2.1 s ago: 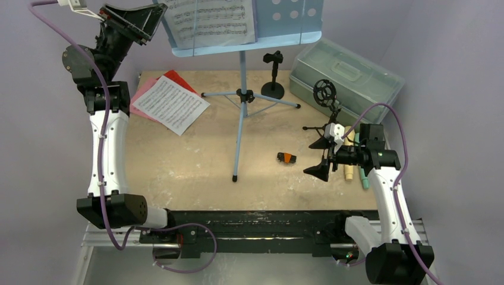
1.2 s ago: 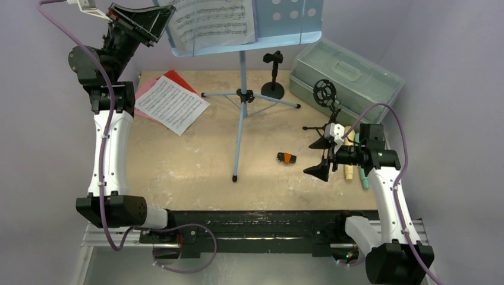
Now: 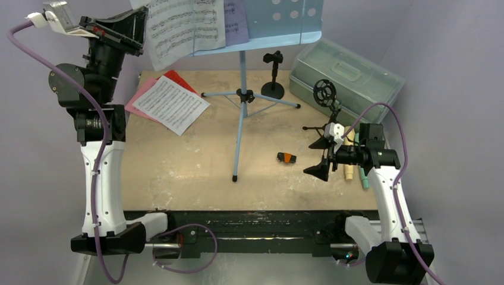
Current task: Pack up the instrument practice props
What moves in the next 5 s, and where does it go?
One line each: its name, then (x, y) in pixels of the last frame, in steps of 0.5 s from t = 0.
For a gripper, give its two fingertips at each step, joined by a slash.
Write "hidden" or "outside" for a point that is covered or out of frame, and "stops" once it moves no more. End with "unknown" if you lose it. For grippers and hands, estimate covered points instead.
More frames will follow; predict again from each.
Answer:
white sheet of music: (181, 24) (164, 28) (144, 30) (126, 48) (117, 71) (149, 109) (157, 108) (167, 107) (177, 106) (183, 114) (182, 117)
purple sheet of music: (202, 20) (191, 20) (183, 21) stops
robot's left gripper: (144, 6)/(144, 6) (128, 19)/(128, 19) (108, 23)/(108, 23) (101, 39)/(101, 39) (116, 94)/(116, 94) (146, 115)/(146, 115) (156, 111)/(156, 111) (159, 105)/(159, 105) (160, 108)/(160, 108) (150, 119)/(155, 107) (145, 122)/(152, 104)

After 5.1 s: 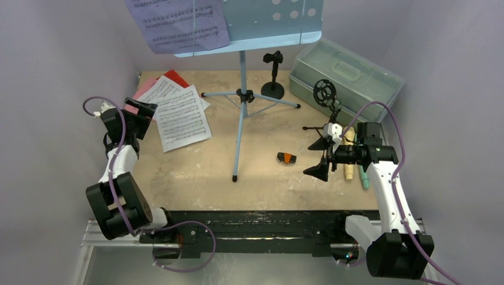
purple sheet of music: (180, 22) (180, 22) (180, 22) (180, 22) (180, 22) (180, 22) (180, 22) (180, 24) (177, 25) (159, 26) (134, 31)
robot's left gripper: (148, 123)/(155, 106) (145, 113)/(158, 99) (150, 104)/(168, 95) (148, 96)/(170, 91) (152, 76)/(173, 75) (137, 41)/(161, 39) (145, 24)/(156, 24) (149, 21)/(151, 22) (150, 22)/(150, 22) (133, 20)/(133, 20) (111, 38)/(111, 38)

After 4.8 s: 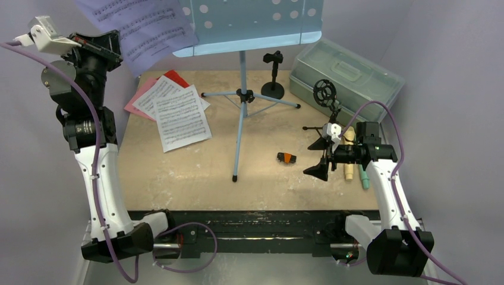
purple sheet of music: (140, 28) (124, 35) (133, 52) (167, 101) (172, 112) stops
robot's left gripper: (115, 30)/(115, 30) (111, 49)/(111, 49) (126, 74)/(126, 74) (158, 111)/(158, 111) (158, 126)/(158, 125) (142, 120)/(152, 108) (148, 131)/(159, 115) (167, 121)/(180, 112) (190, 126)/(203, 125) (207, 129)/(222, 133) (212, 129)/(225, 132)

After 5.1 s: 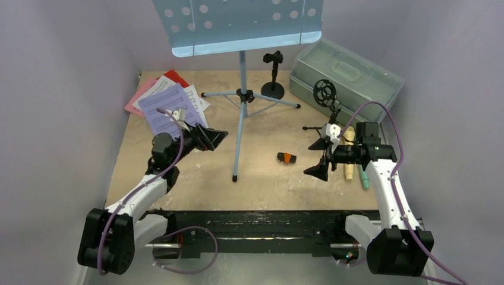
white sheet of music: (181, 118) (181, 118) (181, 118) (181, 118) (181, 118) (181, 118) (178, 121) (172, 125) stops
light blue music stand: (243, 63) (243, 63) (243, 63) (243, 63) (243, 63) (243, 63) (245, 66) (249, 72) stops
robot's left gripper: (214, 130)/(227, 132) (221, 131)/(229, 130) (227, 123)/(240, 132) (232, 99)/(246, 107) (239, 81)/(252, 89) (245, 78)/(249, 80) (244, 83)/(246, 84) (251, 95)/(254, 95) stops
robot's right gripper: (304, 171)/(308, 149) (304, 171)/(308, 149) (303, 171)/(308, 149) (303, 171)/(308, 150) (303, 171)/(307, 150) (303, 171)/(307, 150) (303, 171)/(307, 150) (297, 149)/(301, 132) (271, 118)/(279, 113) (257, 118)/(265, 119) (257, 115)/(262, 116)

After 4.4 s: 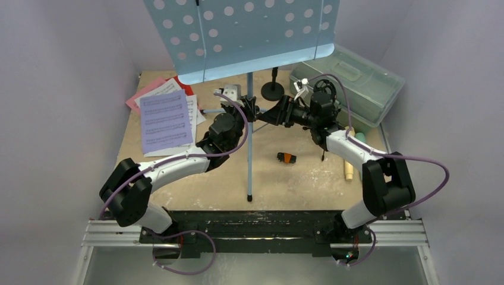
robot's right gripper: (259, 117)/(267, 118) (257, 116)/(263, 117) (257, 114)/(261, 115) (259, 113)/(259, 113) (255, 115)/(255, 115) (256, 133)/(262, 119) (262, 135)/(269, 123) (260, 122)/(266, 123) (256, 119)/(259, 126) (256, 114)/(256, 120) (256, 114)/(257, 118)

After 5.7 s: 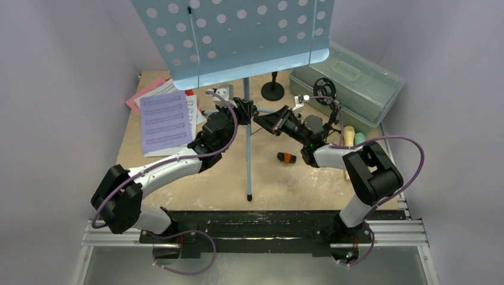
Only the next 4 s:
robot's right gripper: (255, 118)/(255, 118) (255, 118)/(256, 118) (257, 118)/(257, 117) (266, 117)/(272, 110) (267, 121)/(275, 109) (261, 118)/(268, 115) (252, 119)/(260, 117) (252, 120)/(257, 117) (253, 118)/(256, 115)

